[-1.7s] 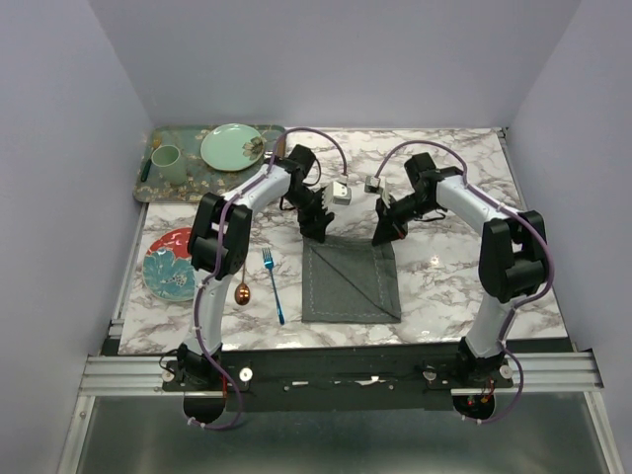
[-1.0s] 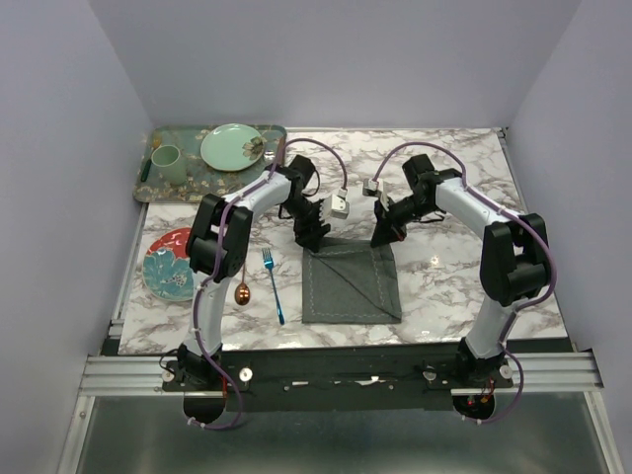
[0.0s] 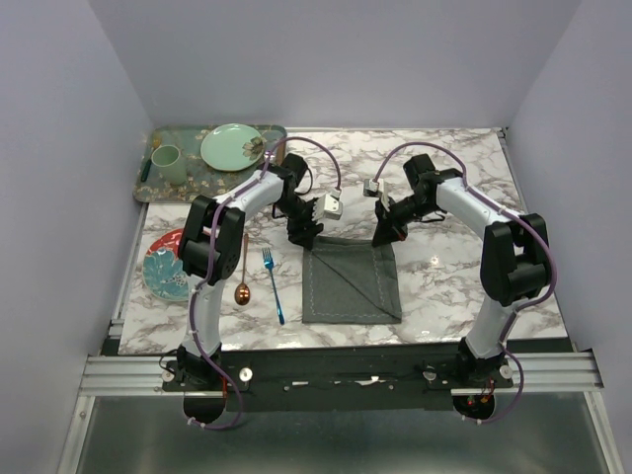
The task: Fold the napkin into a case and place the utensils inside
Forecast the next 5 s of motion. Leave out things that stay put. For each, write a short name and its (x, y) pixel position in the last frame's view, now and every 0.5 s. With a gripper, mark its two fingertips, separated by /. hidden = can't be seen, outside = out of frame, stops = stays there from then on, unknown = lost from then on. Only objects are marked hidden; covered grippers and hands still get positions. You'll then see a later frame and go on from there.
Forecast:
dark gray cloth napkin: (351, 280) (351, 280) (353, 275) (358, 256) (364, 213) (366, 177) (363, 199) (363, 211) (365, 194) (366, 177) (362, 186)
robot's left gripper: (314, 234)/(312, 249) (312, 240)/(312, 244) (313, 237)/(313, 237) (313, 223)/(313, 223) (321, 171)/(321, 171) (323, 146)/(323, 146) (317, 193)/(317, 193) (317, 219)/(317, 219) (317, 173)/(317, 173) (324, 138)/(324, 138) (310, 226)/(310, 226)
robot's right gripper: (372, 244)/(372, 244) (373, 241)/(373, 241) (377, 238)/(377, 238) (382, 223)/(382, 223) (396, 175)/(396, 175) (398, 148)/(398, 148) (391, 198)/(391, 198) (390, 222)/(390, 222) (398, 184)/(398, 184) (401, 145)/(401, 145) (380, 231)/(380, 231)

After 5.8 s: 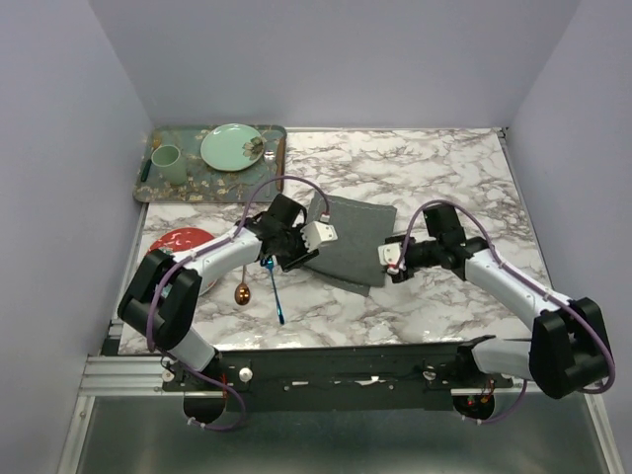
robot's left gripper: (296, 255)/(301, 267) (329, 229)/(332, 243) (359, 264)/(358, 272) (366, 275)/(362, 285) (374, 256)/(374, 260) (373, 239)/(377, 254) (369, 254)/(372, 269) (358, 242)/(363, 257) (354, 242)/(358, 254) (354, 247)/(358, 260) (354, 254)/(358, 268)
robot's right gripper: (382, 271)/(378, 250) (415, 225)/(425, 216) (410, 234)/(414, 234) (404, 231)/(407, 233) (404, 223)/(410, 226) (398, 255)/(401, 258) (393, 269)/(393, 269) (395, 253)/(395, 253) (402, 273)/(402, 273) (385, 283)/(385, 283) (382, 277)/(382, 277)

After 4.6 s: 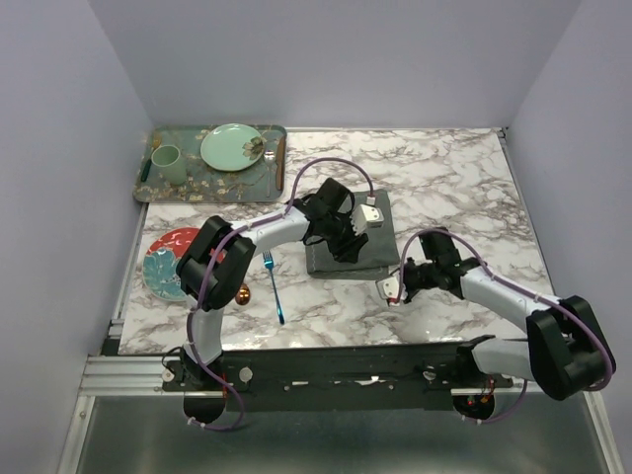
robot's left gripper: (353, 249)/(357, 262) (355, 255)/(358, 269) (354, 264)/(355, 268) (353, 262)/(353, 263) (344, 252)/(349, 268) (360, 278)/(360, 278) (374, 275)/(374, 275) (371, 280)/(371, 280) (372, 280)/(372, 280) (372, 280)/(372, 280) (367, 255)/(367, 261)
robot's right gripper: (383, 279)/(383, 279) (382, 274)/(382, 274) (383, 272)/(383, 272) (391, 267)/(389, 260) (399, 240)/(404, 234) (396, 249)/(404, 251) (391, 251)/(399, 256) (391, 257)/(395, 261) (391, 255)/(391, 255) (391, 264)/(391, 264) (394, 271)/(394, 271)

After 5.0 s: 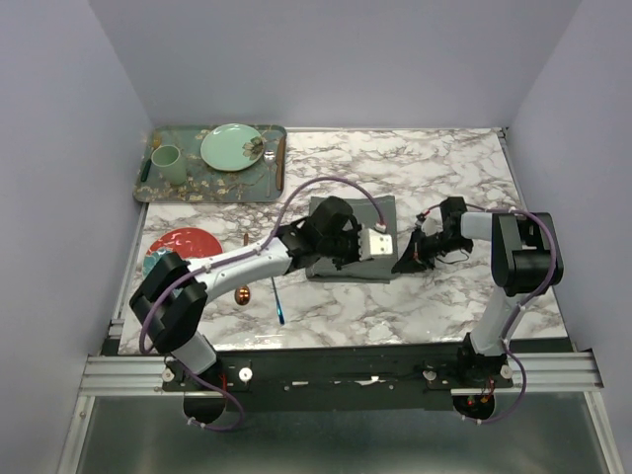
dark gray cloth napkin: (352, 240) (355, 247) (354, 251) (354, 251) (352, 252) stops
robot's left gripper: (367, 254)/(367, 261) (326, 267)/(328, 270) (327, 261)/(333, 273) (347, 284)/(353, 285) (338, 291)/(345, 291) (315, 206)/(328, 231) (315, 190)/(326, 198) (308, 205)/(318, 208) (303, 204)/(314, 207) (301, 203)/(311, 206) (299, 202)/(309, 205)
robot's right gripper: (394, 271)/(394, 271) (398, 278)/(398, 278) (399, 261)/(410, 264) (376, 265)/(382, 268) (380, 278)/(385, 282) (398, 208)/(417, 192) (399, 196)/(416, 193) (390, 215)/(402, 217) (386, 208)/(393, 212) (382, 214)/(382, 214) (374, 215)/(374, 215)

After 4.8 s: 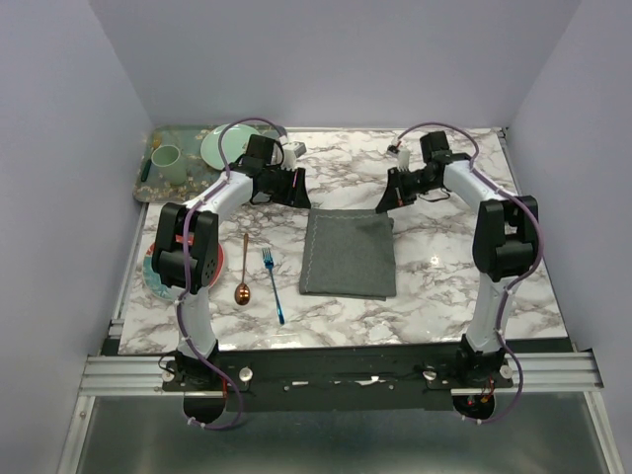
robot's left gripper: (299, 203)/(309, 205) (299, 197)/(309, 201) (297, 198)/(307, 201) (295, 198)/(305, 201) (294, 194)/(304, 197) (295, 192)/(305, 195) (317, 212)/(320, 214) (359, 225)/(362, 226) (351, 217)/(356, 218) (332, 219)/(338, 220) (316, 212)/(322, 214)
robot's right gripper: (377, 211)/(377, 211) (376, 219)/(394, 217) (378, 221)/(395, 228) (360, 216)/(372, 218) (363, 214)/(375, 210) (378, 206)/(393, 208) (384, 218)/(385, 219) (380, 209)/(388, 213) (391, 196)/(406, 207) (380, 210)/(390, 219) (377, 218)/(377, 219)

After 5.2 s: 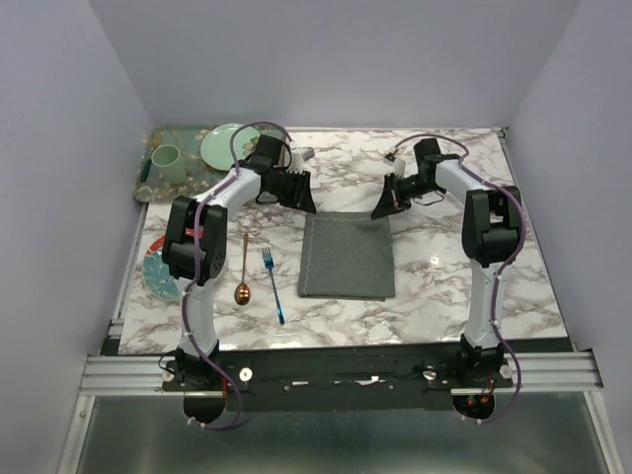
dark gray cloth napkin: (347, 256) (346, 257) (345, 263) (345, 268) (347, 271) (348, 272) (349, 275) stops
robot's left gripper: (310, 210)/(315, 211) (294, 210)/(300, 211) (286, 211)/(291, 211) (284, 207)/(289, 208) (304, 214)/(309, 218) (320, 225)/(325, 232) (318, 245)/(323, 250) stops
robot's right gripper: (372, 217)/(372, 217) (358, 234)/(358, 234) (364, 246)/(364, 246) (373, 264)/(373, 264) (376, 269)/(376, 269) (377, 270)/(377, 270) (385, 277)/(375, 263) (387, 264)/(388, 250) (380, 237)/(389, 230) (386, 255)/(388, 254) (382, 256)/(391, 252)

